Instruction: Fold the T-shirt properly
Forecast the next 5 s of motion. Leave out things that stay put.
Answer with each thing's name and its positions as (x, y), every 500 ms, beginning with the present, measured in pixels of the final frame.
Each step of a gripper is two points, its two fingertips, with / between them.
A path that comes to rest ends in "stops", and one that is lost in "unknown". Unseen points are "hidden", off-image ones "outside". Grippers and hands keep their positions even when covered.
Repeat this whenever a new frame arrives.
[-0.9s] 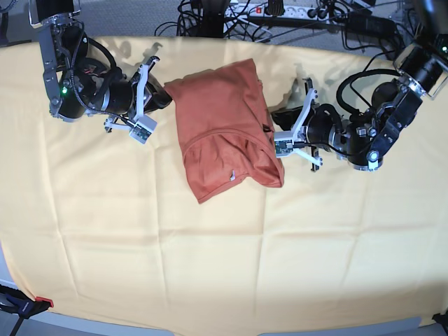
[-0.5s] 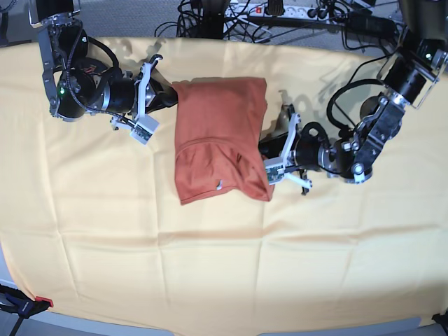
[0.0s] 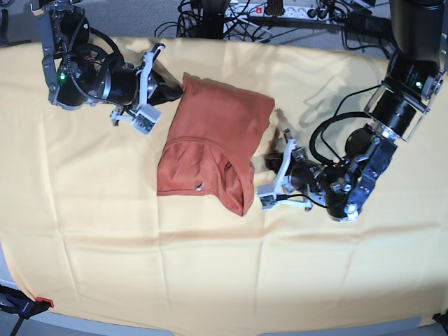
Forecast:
robot's left gripper: (268, 158)/(268, 158) (308, 121)/(308, 121) (284, 83)/(284, 83) (257, 135)/(257, 134) (242, 149)/(242, 148) (249, 147)/(249, 147) (249, 174)/(249, 174) (283, 130)/(283, 130) (309, 64)/(309, 63) outside outside
robot's right gripper: (185, 95)/(185, 95) (176, 112)/(175, 113) (179, 120)/(178, 121) (171, 122)/(170, 123) (170, 123)/(169, 123) (169, 125)/(168, 125) (173, 124)/(172, 125) (138, 127)/(138, 127) (95, 71)/(94, 72) (100, 0)/(99, 1) outside

